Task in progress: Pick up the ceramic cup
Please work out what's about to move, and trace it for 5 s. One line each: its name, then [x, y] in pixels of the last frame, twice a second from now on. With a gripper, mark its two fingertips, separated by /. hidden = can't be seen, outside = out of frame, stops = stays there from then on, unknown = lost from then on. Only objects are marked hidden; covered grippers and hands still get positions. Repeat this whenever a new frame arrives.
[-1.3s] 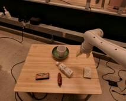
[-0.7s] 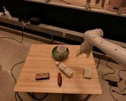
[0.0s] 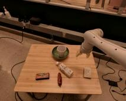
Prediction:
white ceramic cup: [62, 51] [62, 51] [62, 51] [62, 51] [62, 51] [62, 51] [62, 51] [62, 51] [61, 51] [63, 47] [63, 44]
robot's right gripper: [87, 58]/[77, 57] [87, 58]/[77, 57] [87, 58]/[77, 57] [84, 52]/[74, 51] [76, 48]/[67, 46] [72, 49]/[63, 48] [71, 51]/[62, 50] [68, 53]/[62, 53] [66, 52]/[65, 52] [67, 47]/[67, 47] [69, 45]/[69, 45]

